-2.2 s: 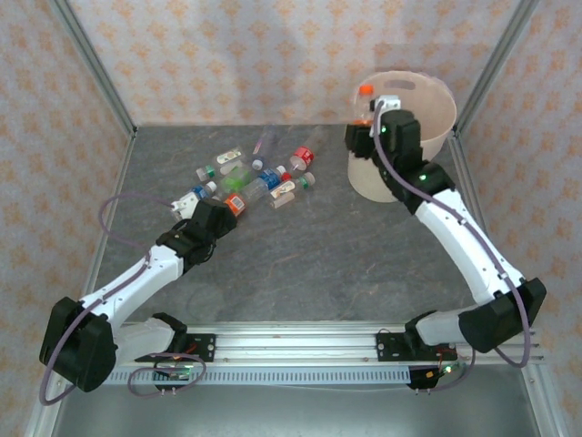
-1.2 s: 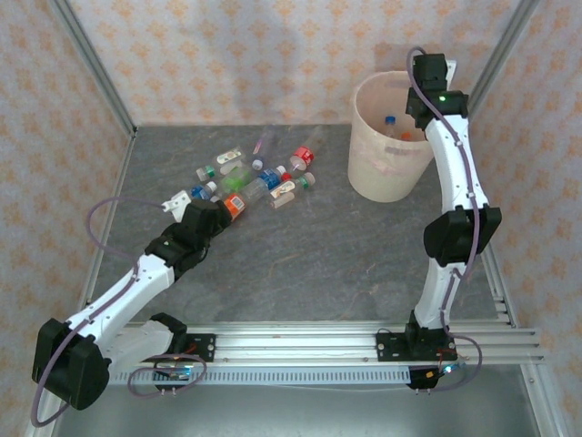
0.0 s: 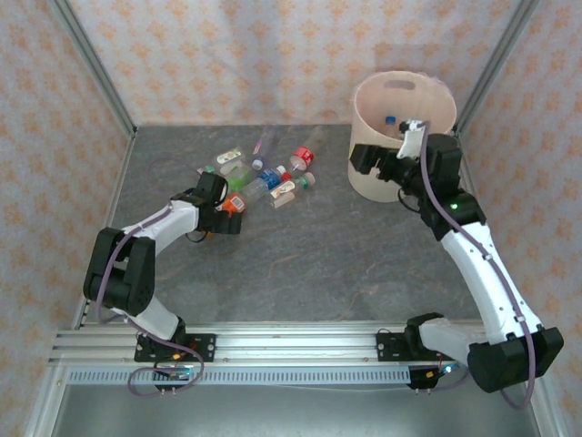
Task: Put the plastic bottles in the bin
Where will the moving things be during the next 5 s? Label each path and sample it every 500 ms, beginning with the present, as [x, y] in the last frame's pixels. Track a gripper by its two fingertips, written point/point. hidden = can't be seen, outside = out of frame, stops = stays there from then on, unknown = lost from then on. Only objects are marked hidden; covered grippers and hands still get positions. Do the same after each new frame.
bottle with orange label: [228, 210] [230, 211] [245, 202] [260, 193] [278, 190] [296, 188] [315, 185] [365, 137] [389, 94] hidden [382, 129]
robot's left gripper: [202, 222]/[233, 225] [205, 226]/[231, 232] [214, 226]/[228, 231] [241, 214]/[255, 219] [285, 211]/[294, 218] [296, 212]/[303, 220] [286, 200]/[304, 216] [228, 186]/[261, 187] [190, 203]/[225, 194] [182, 208]/[217, 196] [174, 213]/[208, 198]
robot's right gripper: [355, 147]/[384, 149] [346, 157]/[372, 157] [348, 156]/[374, 157] [344, 166]/[368, 172] [295, 187]/[312, 184] [285, 184]/[296, 179] [297, 174]/[309, 171] [360, 115]/[380, 118] [386, 69]/[408, 73] [391, 75]/[412, 75] [379, 83]/[416, 81]

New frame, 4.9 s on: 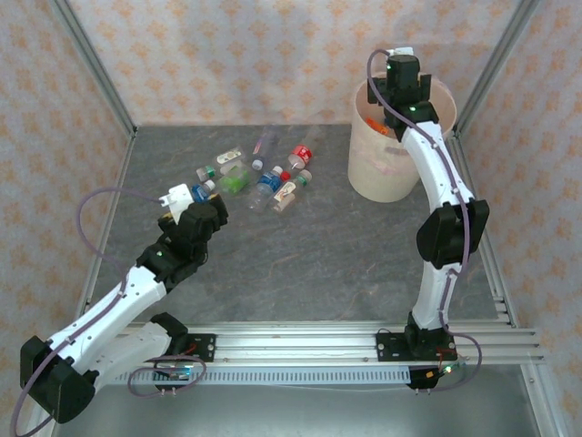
water bottle with blue label: [194, 198] [194, 198] hidden [194, 198] [195, 198] [195, 191] [198, 169] [247, 167] [290, 173] [306, 175] [316, 171]
robot's left gripper: [176, 212]/[211, 198] [169, 219]/[201, 203] [178, 197]/[213, 193] [174, 192]/[205, 200] [166, 208]/[192, 223] [172, 207]/[186, 216] [178, 189]/[195, 194] [231, 184]/[248, 187] [296, 204]/[307, 211] [307, 200]/[315, 208] [305, 197]/[317, 207]
robot's right gripper: [380, 83]/[417, 81] [377, 87]/[415, 89] [357, 110]/[390, 116] [354, 134]/[385, 140] [363, 133]/[395, 139] [366, 134]/[399, 140] [364, 138]/[396, 144] [343, 150]/[369, 154] [296, 180]/[317, 174] [295, 175]/[309, 170] [298, 171]/[311, 168]

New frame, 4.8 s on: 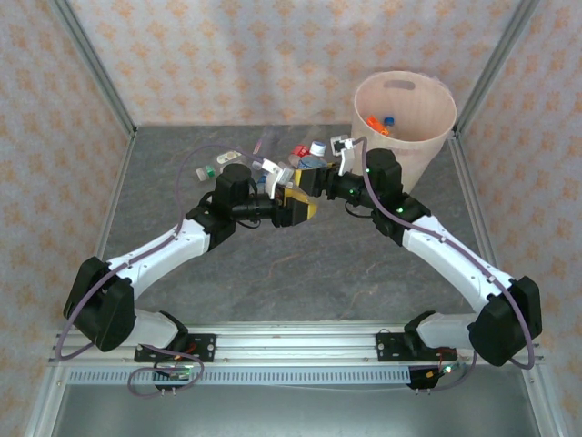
water bottle with blue label: [307, 173] [330, 168] [371, 128] [393, 111] [400, 113] [400, 133] hidden [400, 133] stops
robot's left gripper: [306, 199]/[315, 206] [285, 188]/[309, 199] [232, 187]/[265, 186] [212, 192]/[246, 187] [208, 196]/[242, 191] [190, 203]/[223, 193] [185, 191]/[217, 181] [165, 171]/[197, 167] [182, 162]/[207, 171] [194, 164]/[211, 177] [207, 172]/[214, 179]
robot's right gripper: [297, 173]/[309, 169] [316, 161]/[333, 159] [360, 119]/[381, 121] [398, 85]/[420, 90] [391, 91]/[425, 102] [397, 93]/[432, 106] [365, 116]/[397, 124] [359, 132]/[388, 136] stops

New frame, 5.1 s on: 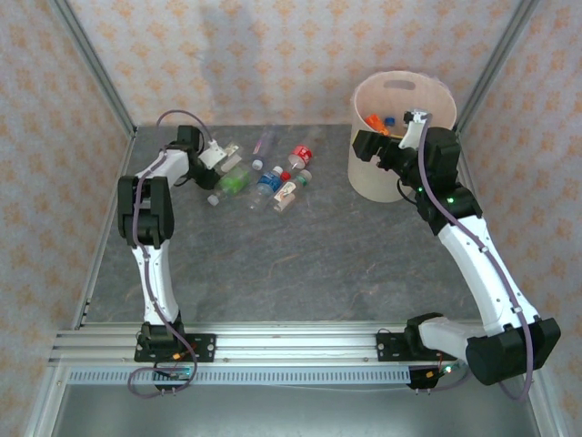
clear tea bottle with green neck band: [223, 160] [255, 160] [286, 159] [311, 159] [321, 162] [323, 163] [335, 150] [372, 112] [403, 93] [405, 110] [406, 127]
robot's left gripper: [206, 175]/[214, 182] [197, 141]/[209, 144] [264, 169]/[275, 173] [300, 185]/[308, 193] [306, 183]/[315, 192] [303, 183]/[314, 192] [276, 178]/[307, 197] [206, 194]/[242, 190] [191, 200]/[225, 190] [186, 203]/[220, 192] [190, 207]/[223, 196]
robot's right gripper: [359, 133]/[390, 138] [359, 137]/[386, 143] [335, 155]/[357, 158] [313, 161]/[329, 158] [306, 144]/[325, 149] [312, 144]/[324, 147] [323, 131]/[338, 133] [371, 82]/[391, 86] [414, 61]/[436, 68] [426, 89]/[463, 99] [403, 93]/[442, 103]

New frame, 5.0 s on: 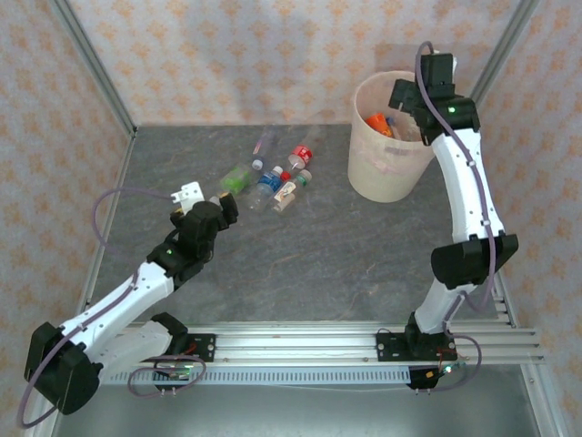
clear tea bottle with green neck band: [290, 190] [290, 190] [290, 190] hidden hidden hidden hidden hidden [393, 89] [403, 110] [398, 130]
robot's left gripper: [189, 207]/[223, 196] [197, 207]/[229, 196] [193, 209]/[226, 196] [196, 211]/[228, 199] [196, 211]/[228, 200] [196, 212]/[228, 200] [199, 209]/[231, 197] stops
robot's right gripper: [404, 93]/[442, 102] [314, 129]/[350, 128] [300, 176]/[330, 185] [277, 184]/[304, 194] [281, 195]/[309, 203] [289, 200]/[310, 205] [300, 188]/[318, 187] [320, 151]/[339, 147] [377, 107]/[396, 107] [391, 105]/[416, 112] [397, 108]/[431, 120]

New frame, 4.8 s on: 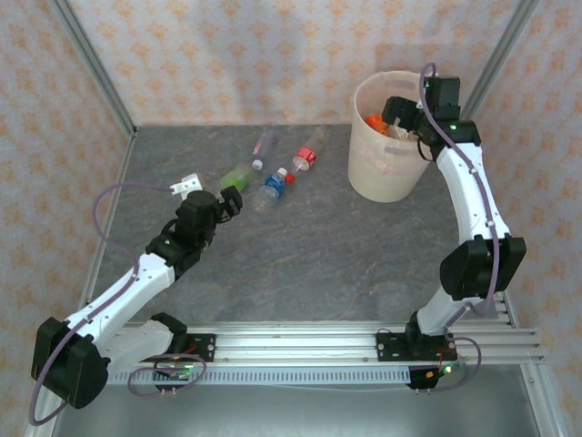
bottle with green label: [232, 182] [232, 182] [232, 182] [232, 182] [233, 182] [241, 177] [239, 153] [277, 164] [304, 173] [311, 173] [321, 164]
robot's left gripper: [199, 202]/[230, 190] [201, 201]/[233, 190] [192, 196]/[223, 190] [197, 190]/[227, 193] [214, 190]/[239, 196] [225, 186]/[239, 192] [225, 169]/[234, 172] [271, 176]/[280, 181] [290, 184]/[298, 190] [288, 178]/[310, 196] [284, 184]/[311, 205]
robot's right gripper: [392, 109]/[426, 119] [395, 112]/[428, 125] [354, 134]/[382, 139] [358, 145]/[385, 150] [363, 144]/[391, 148] [365, 144]/[393, 148] [354, 156]/[380, 160] [315, 163]/[335, 168] [298, 155]/[317, 161] [305, 156]/[315, 160] [318, 146]/[329, 150]

